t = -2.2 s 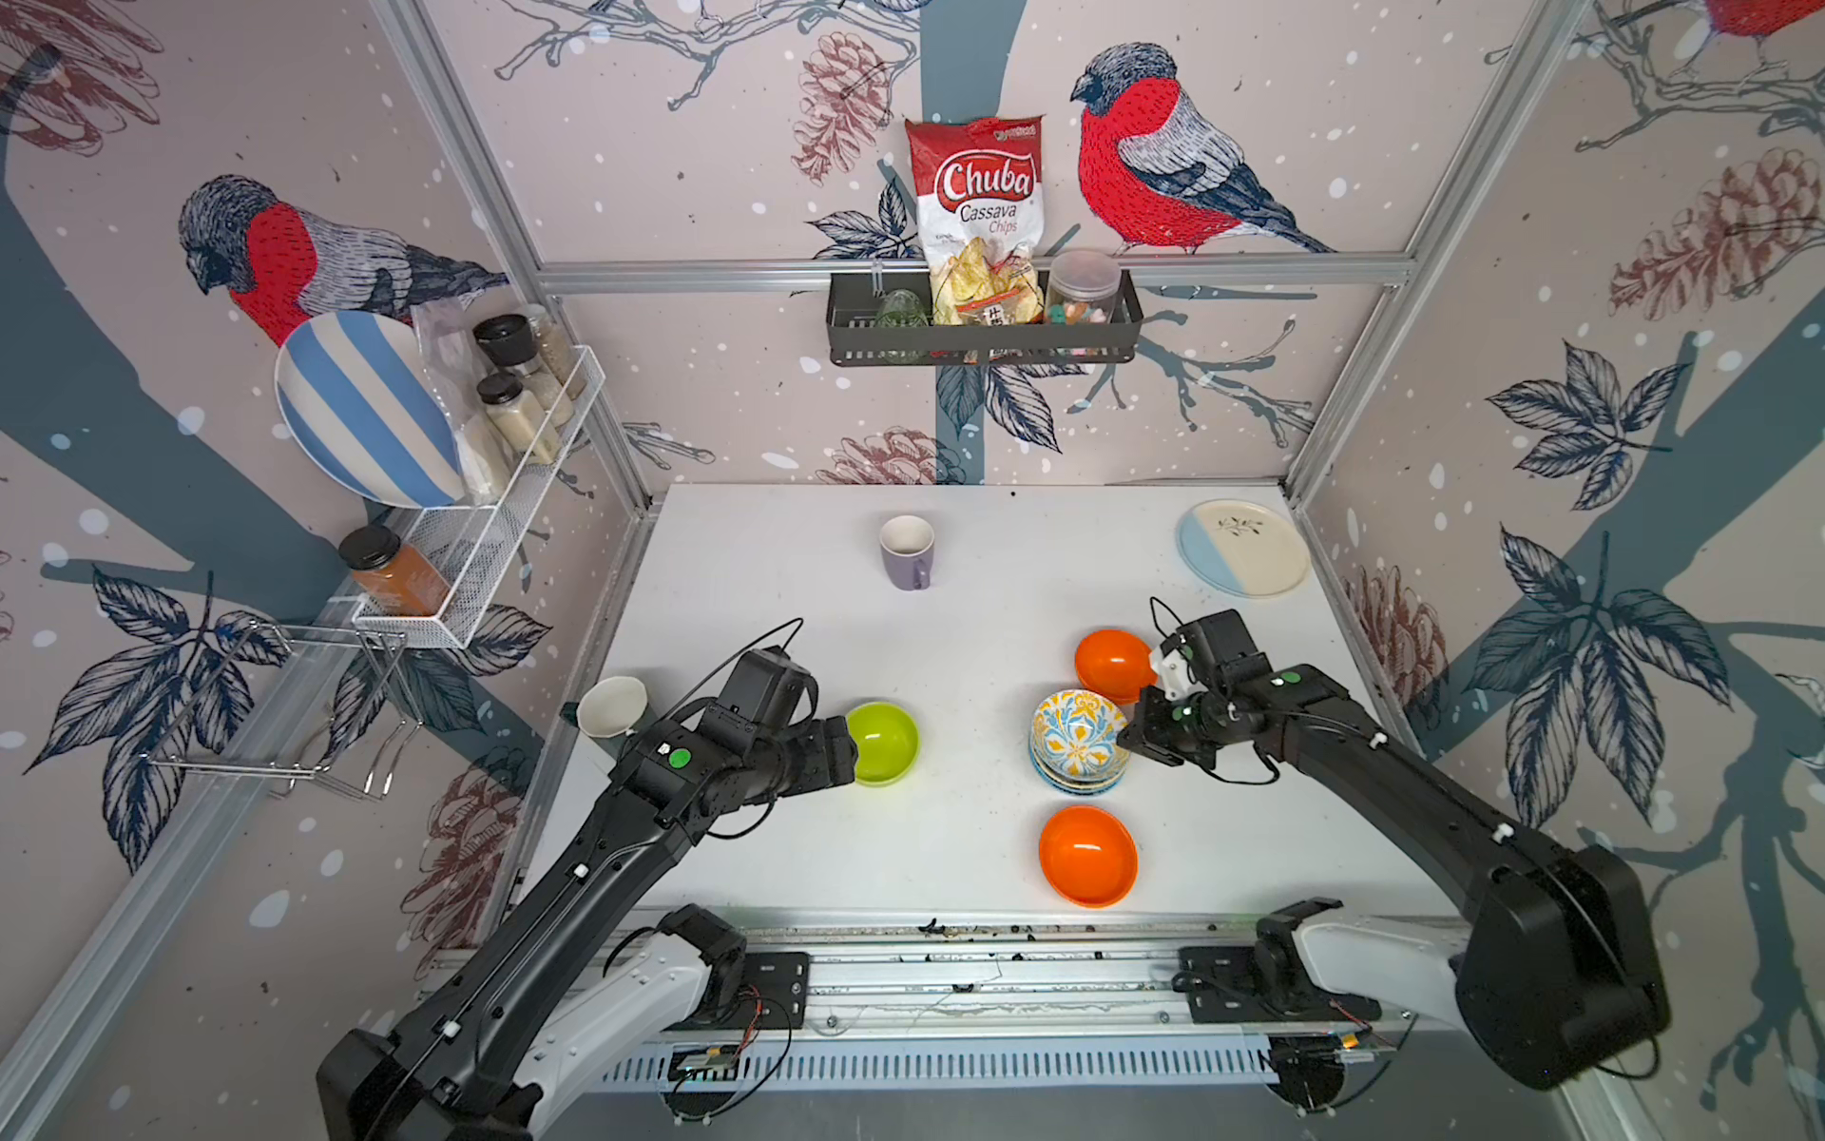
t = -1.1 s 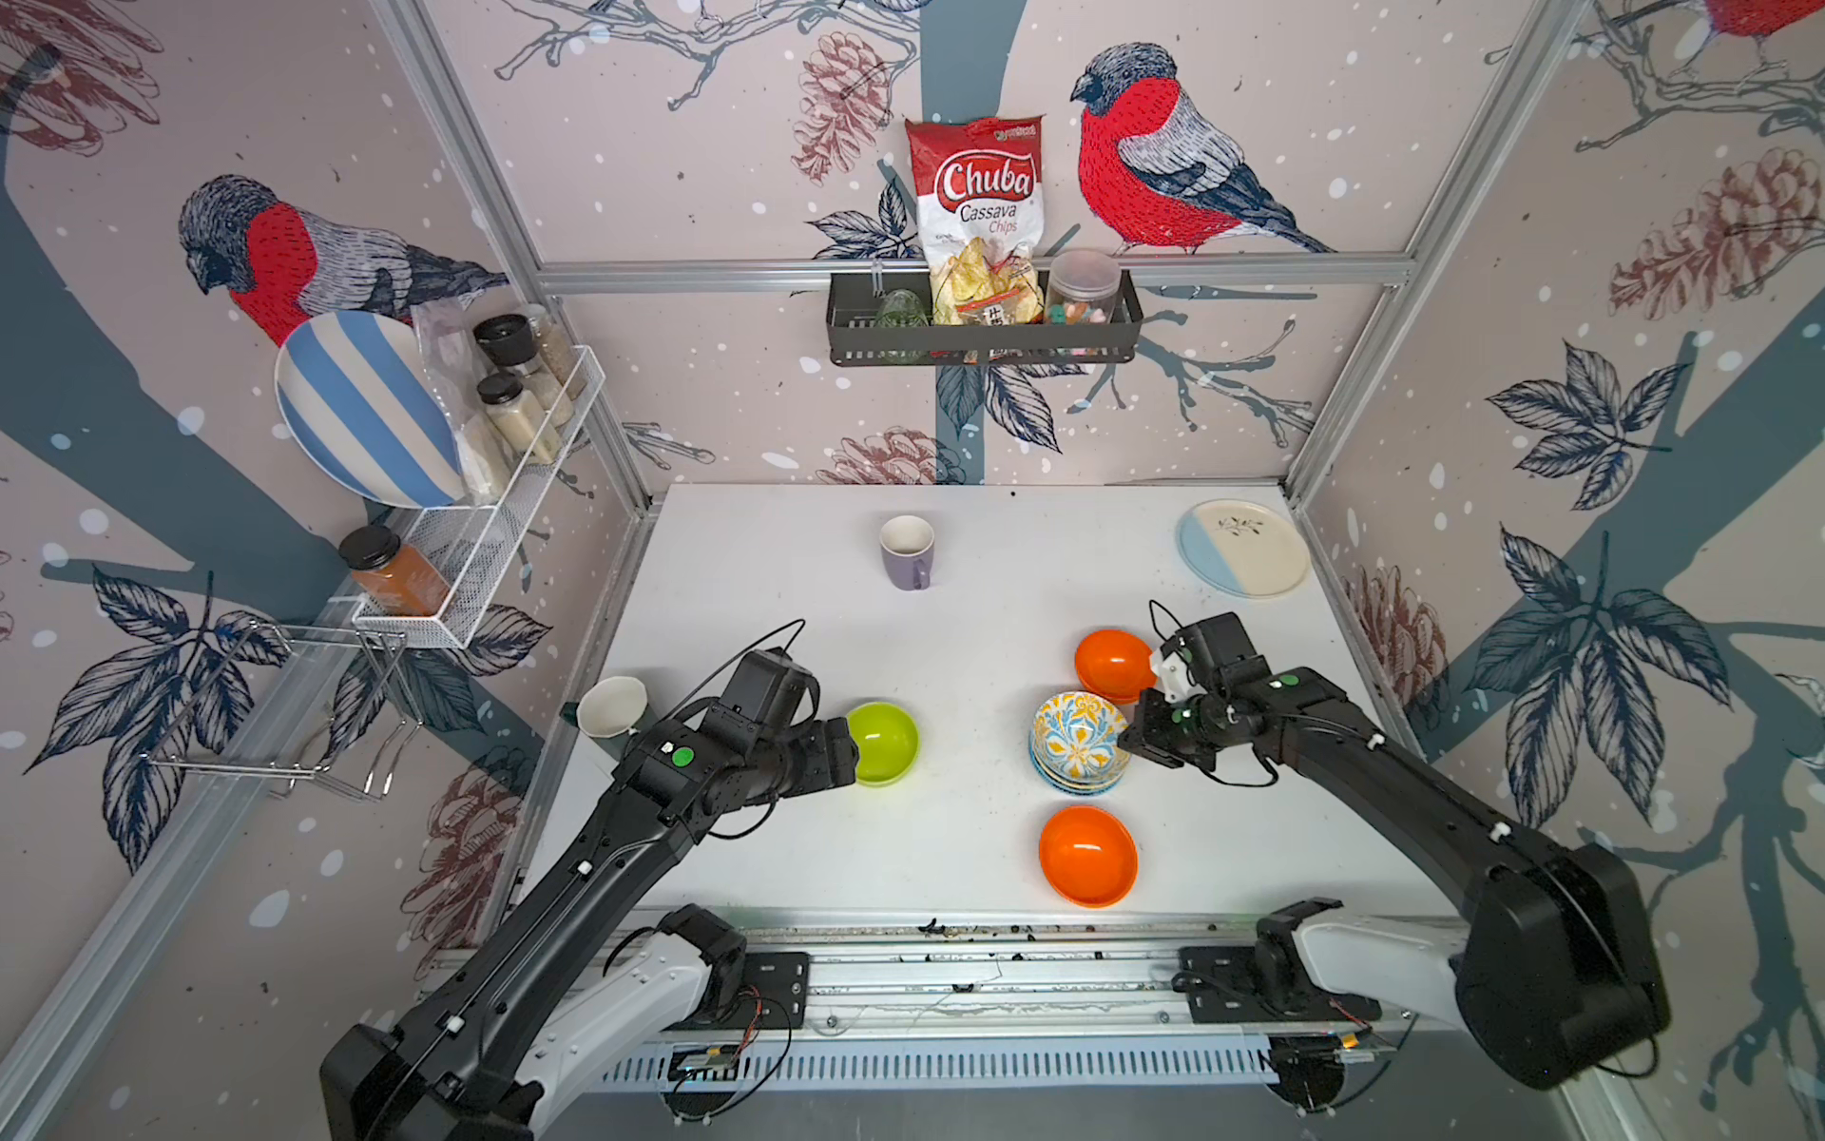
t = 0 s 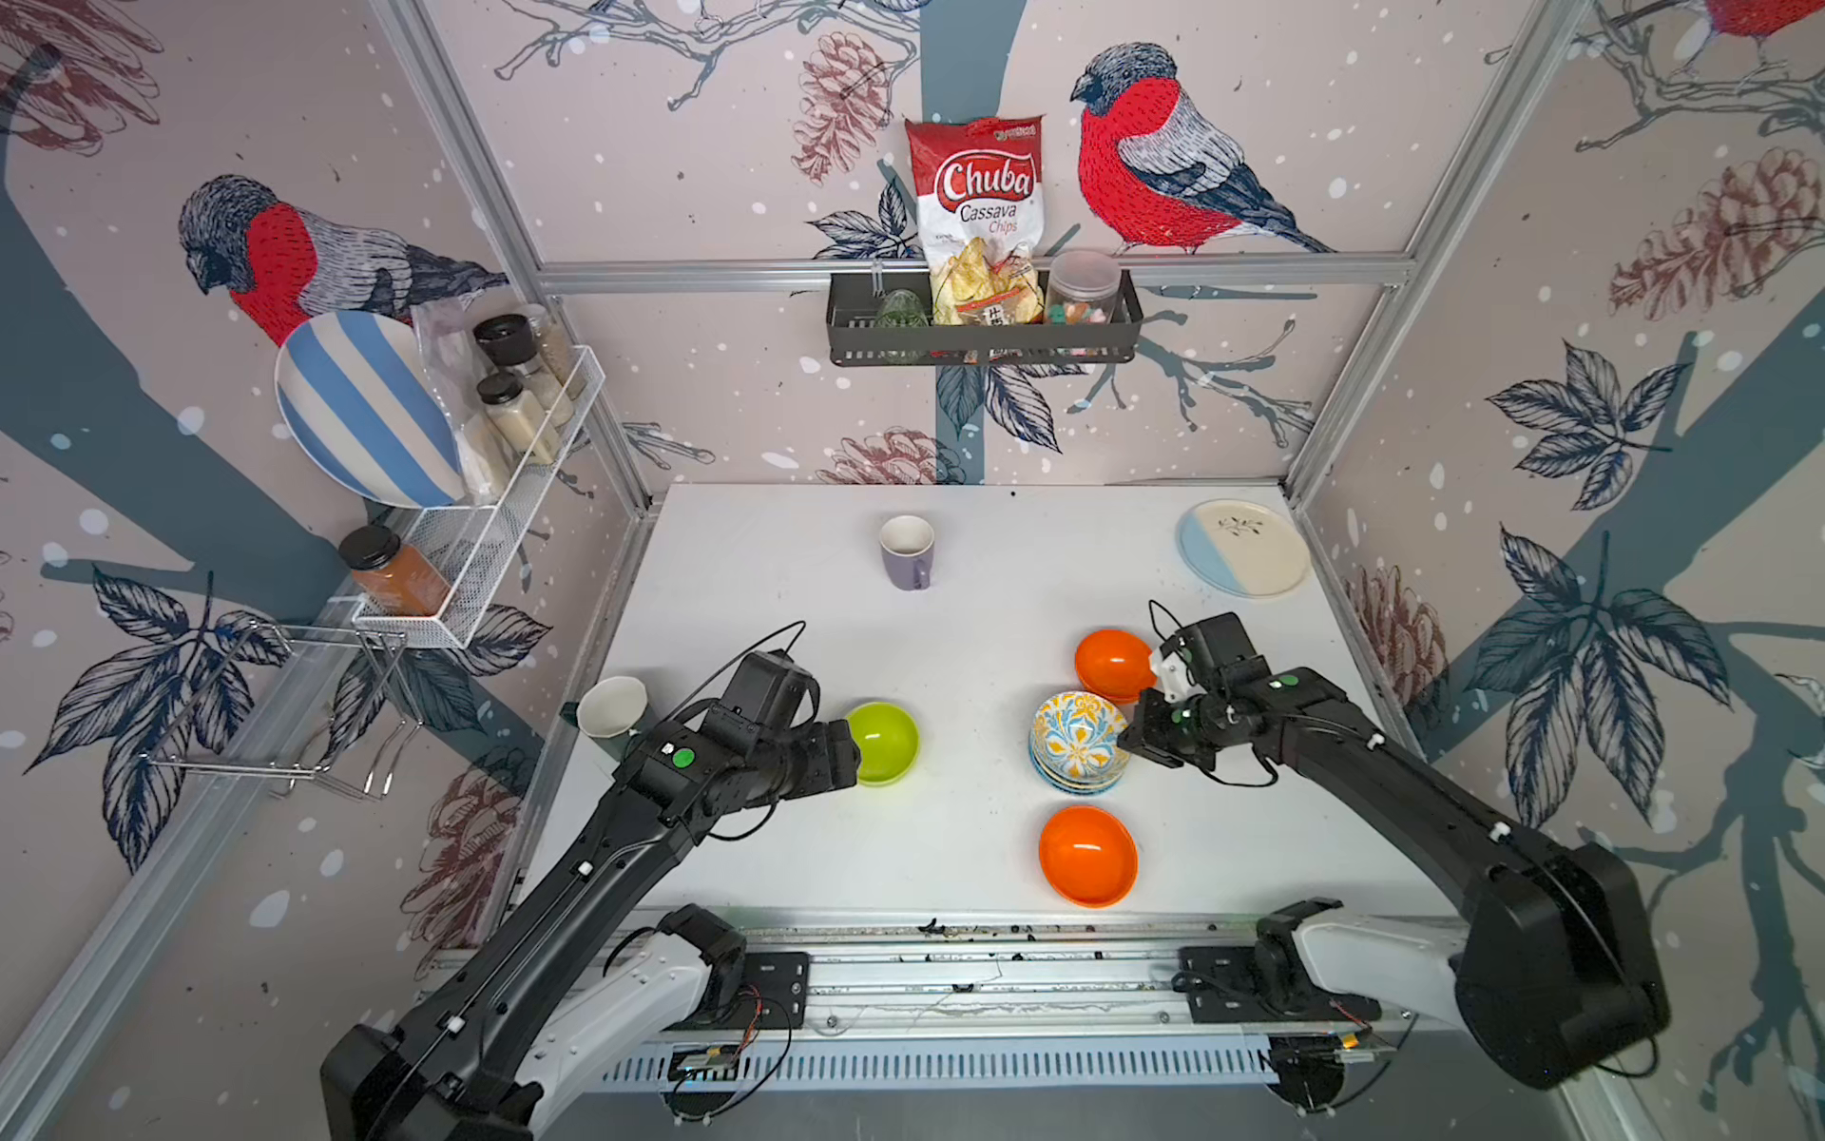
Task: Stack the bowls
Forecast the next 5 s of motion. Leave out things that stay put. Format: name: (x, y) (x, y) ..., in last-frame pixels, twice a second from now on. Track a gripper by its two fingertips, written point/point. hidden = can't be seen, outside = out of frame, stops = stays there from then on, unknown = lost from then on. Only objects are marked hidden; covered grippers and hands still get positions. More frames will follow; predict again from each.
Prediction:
robot's right gripper: (1121, 744)/(1122, 744) (1117, 743)/(1124, 746) (1120, 736)/(1129, 740) (1125, 732)/(1133, 736) (1127, 738)/(1136, 742) (1127, 740)/(1136, 744) (1126, 743)/(1136, 746) (1126, 743)/(1136, 747) (1126, 744)/(1136, 748) (1131, 748)/(1159, 757) (1125, 829)/(1151, 832)

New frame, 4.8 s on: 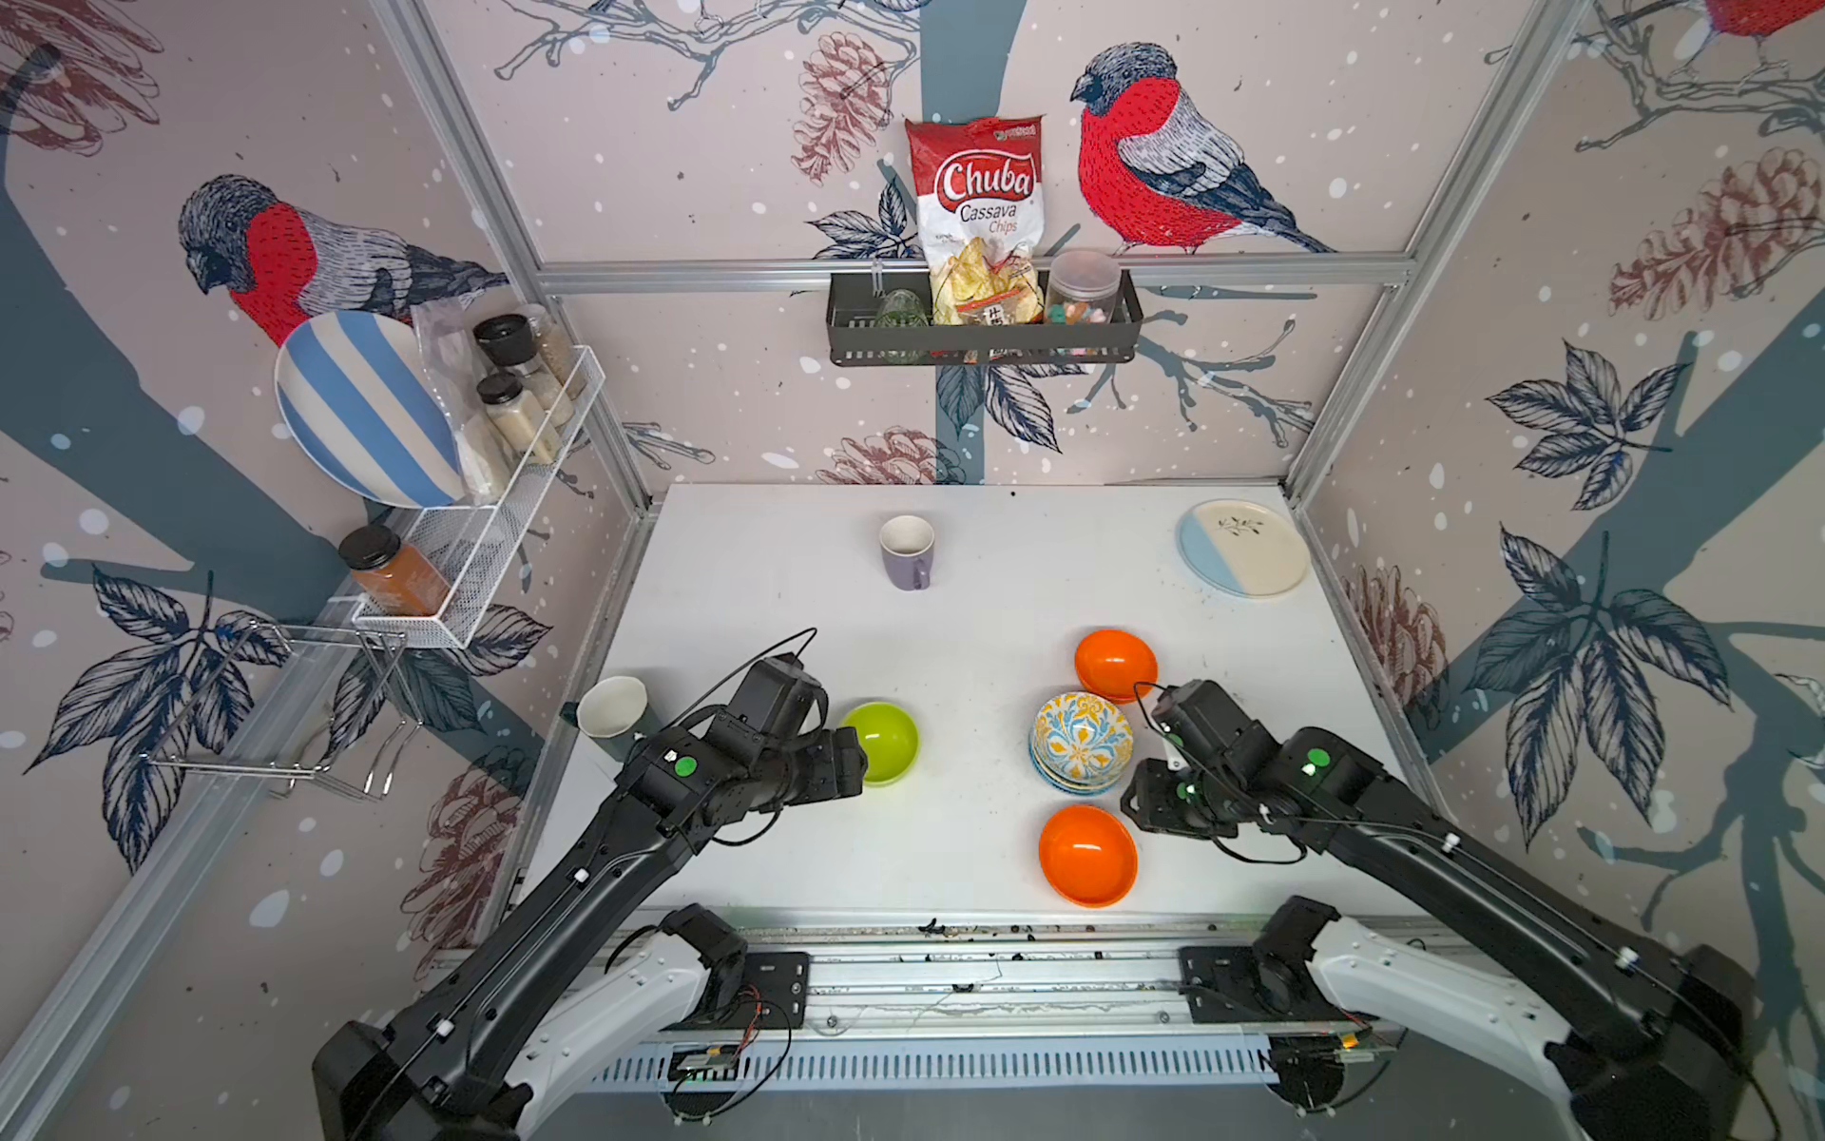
orange bowl: (1086, 853) (1089, 853) (1084, 842) (1057, 820) (987, 745) (977, 736) (969, 738) (962, 736) (935, 727) (887, 730) (882, 733)
robot's left gripper: (799, 772)/(863, 761) (799, 772)/(863, 761) (800, 772)/(864, 762) (806, 753)/(869, 742) (853, 703)/(904, 696) (890, 715)/(925, 713) (905, 719)/(930, 718) (915, 721)/(924, 721) (891, 719)/(894, 720) (841, 727)/(844, 726) (837, 738)/(840, 737)
robot's right gripper: (1124, 806)/(1151, 810) (1124, 843)/(1144, 846) (1124, 848)/(1129, 848) (1099, 819)/(1103, 819) (1024, 740)/(1028, 740) (1016, 731)/(1019, 730) (1010, 729)/(1013, 729) (1002, 727)/(1006, 726) (979, 697)/(1030, 695) (1128, 652)/(1178, 671) (1130, 672)/(1177, 690)

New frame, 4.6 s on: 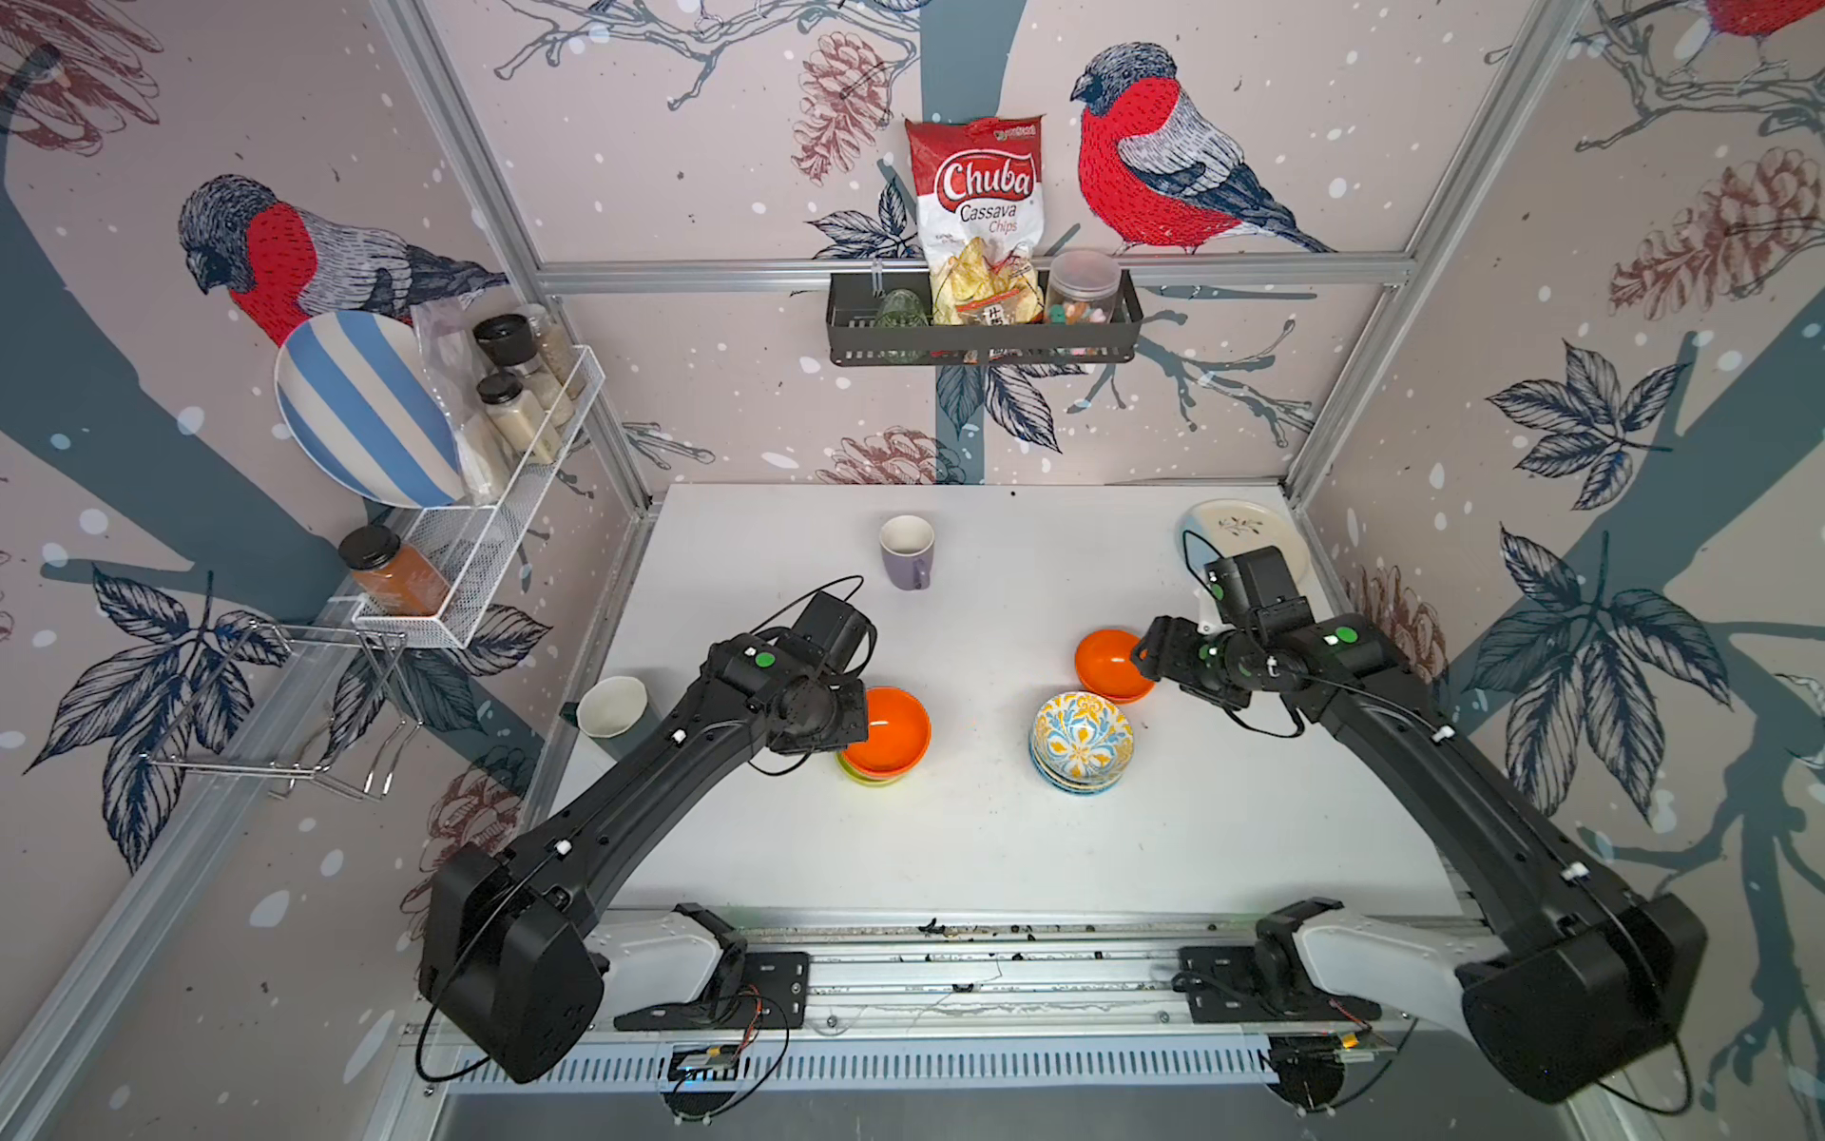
robot's right gripper: (1133, 656)/(1182, 676) (1129, 671)/(1176, 690) (1125, 671)/(1171, 689) (1120, 673)/(1166, 692) (1116, 676)/(1161, 694) stops

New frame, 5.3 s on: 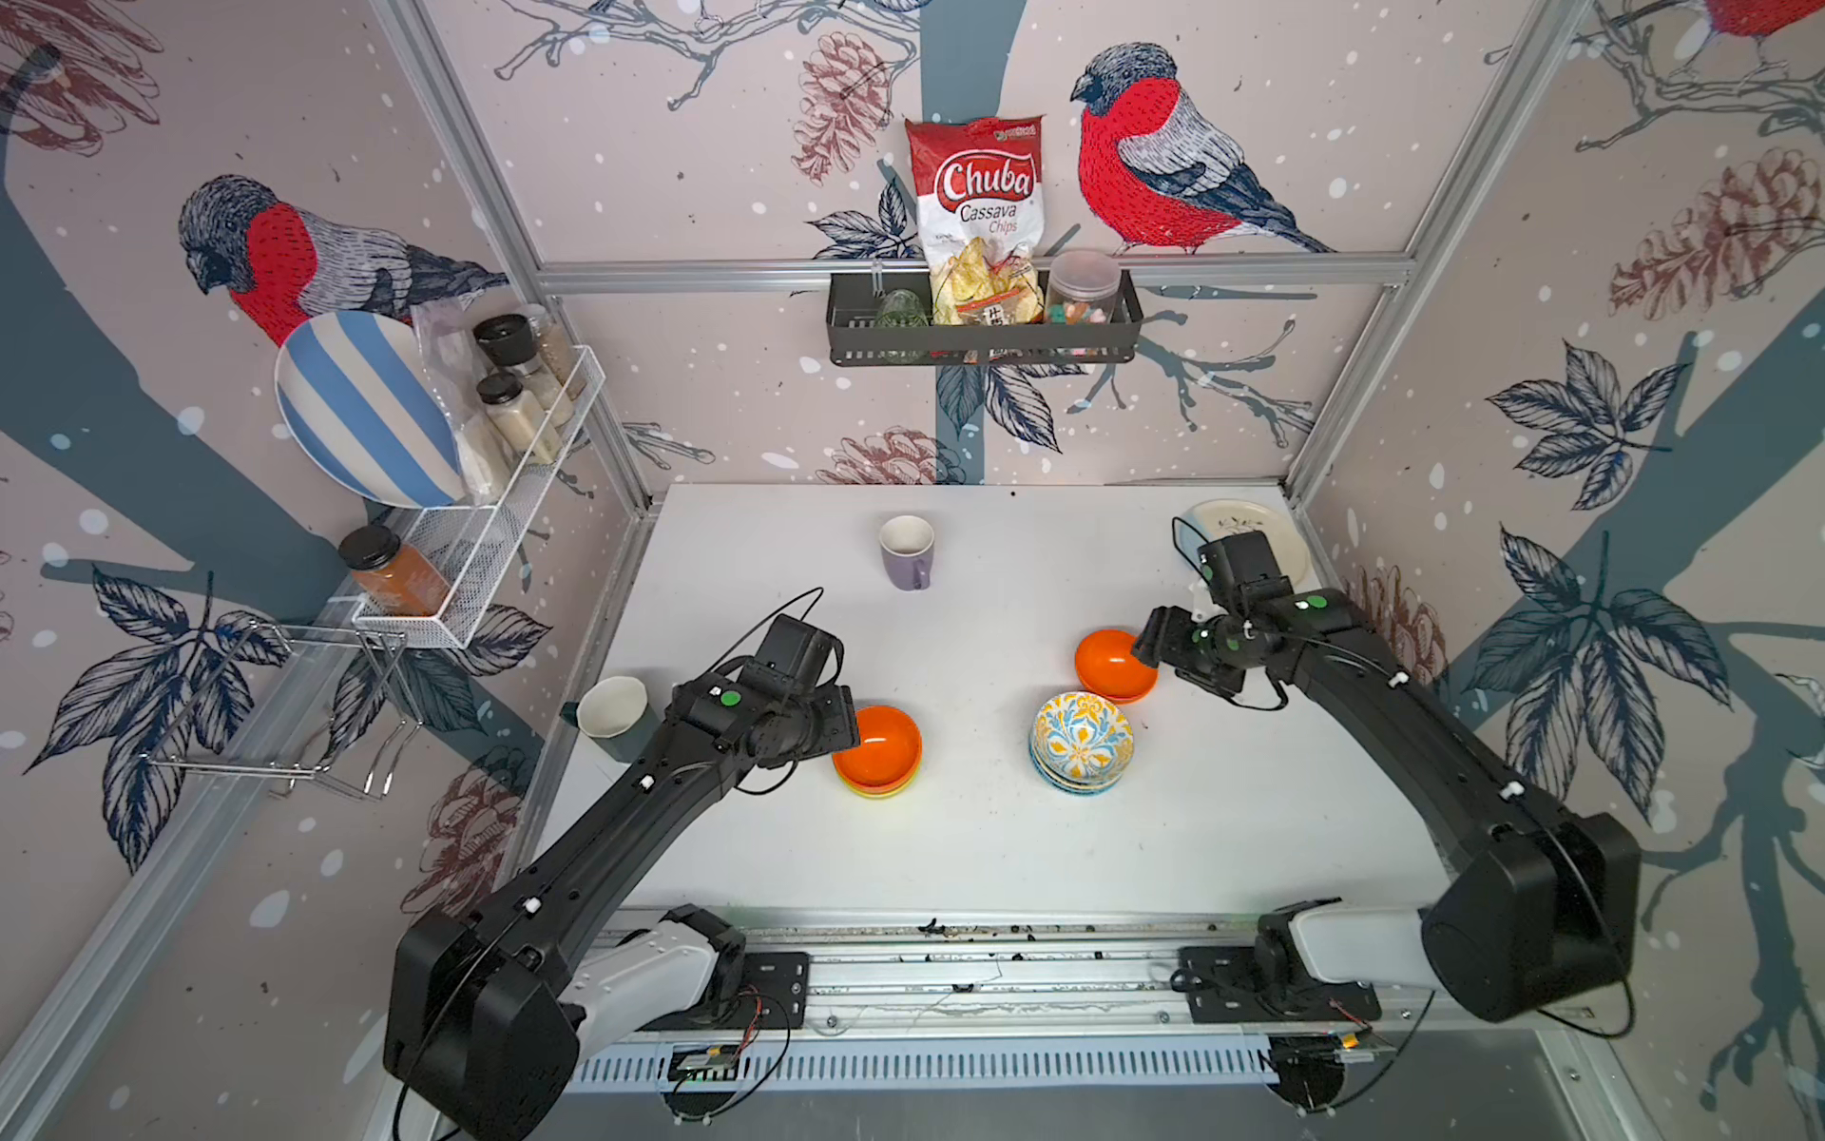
orange bowl: (1115, 665) (1115, 665) (1115, 665) (1118, 659) (1117, 643) (1105, 614) (1053, 645) (980, 702) (953, 714) (940, 718) (923, 722)
robot's left gripper: (805, 736)/(853, 723) (796, 743)/(844, 731) (798, 750)/(843, 738) (799, 751)/(844, 740) (799, 745)/(844, 733) (807, 720)/(852, 711) (844, 684)/(887, 676) (885, 694)/(920, 693) (886, 709)/(912, 708) (892, 711)/(900, 711) (871, 707)/(873, 707)
robot's right gripper: (1134, 650)/(1180, 670) (1156, 657)/(1188, 672) (1149, 676)/(1165, 683) (1149, 682)/(1153, 684) (1158, 661)/(1160, 661) (1157, 621)/(1159, 622) (1093, 648)/(1095, 649) (1017, 696)/(1019, 696) (995, 705)/(997, 704) (982, 707)/(985, 707) (961, 698)/(1008, 692)

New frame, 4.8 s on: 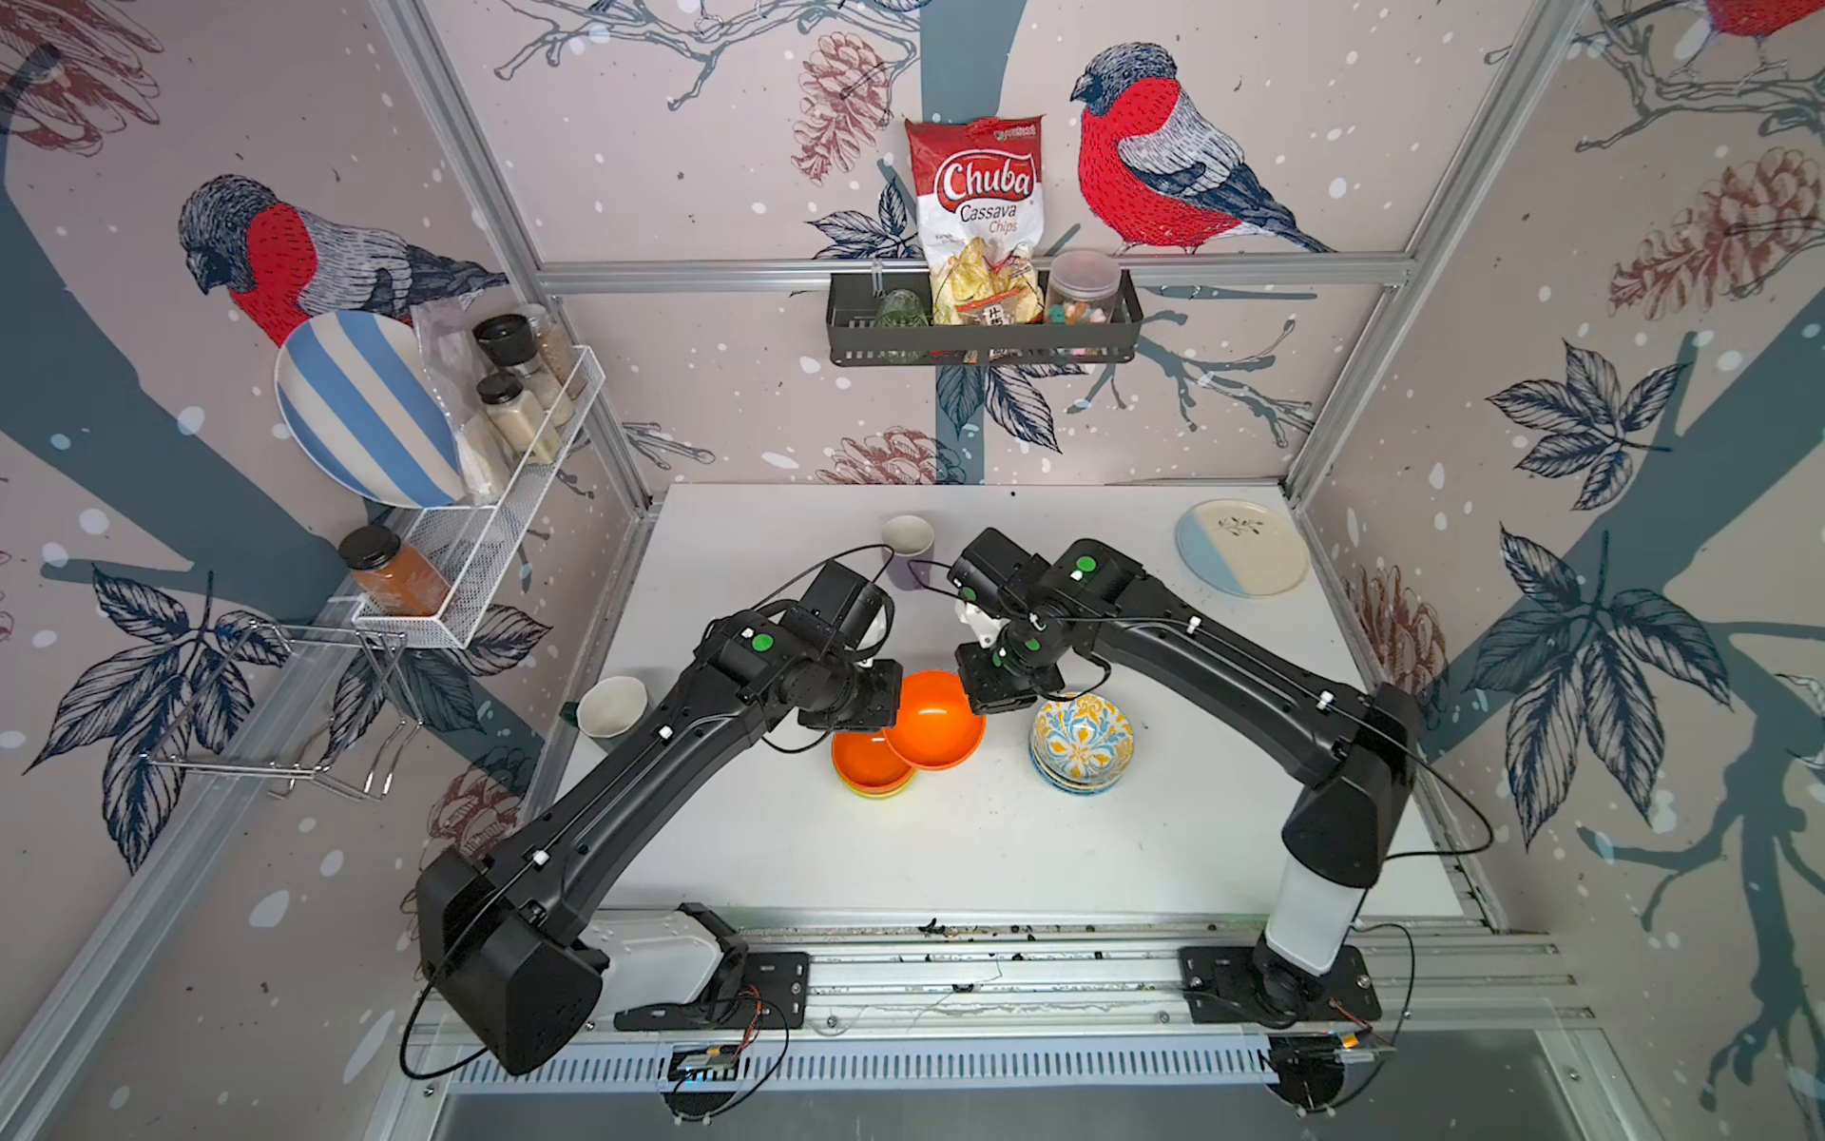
orange bowl: (932, 719) (903, 728) (875, 736) stops
robot's left gripper: (886, 710)/(889, 710) (834, 721)/(836, 721) (831, 742)/(833, 741) (831, 747)/(833, 746) (832, 750)/(834, 749) (834, 745)/(836, 745) (832, 746)/(841, 744) (835, 749)/(845, 747) (739, 676)/(815, 660) (695, 689)/(761, 683) (697, 655)/(764, 645)
robot's right gripper: (973, 708)/(980, 707) (1037, 653)/(1085, 659) (1070, 655)/(1115, 666) (1068, 659)/(1113, 669) (1067, 659)/(1112, 670) (1067, 660)/(1111, 671) (1067, 661)/(1111, 671) (1067, 661)/(1111, 671) (1133, 608)/(1207, 629) (1244, 672)/(1315, 703) (1217, 633)/(1288, 656)

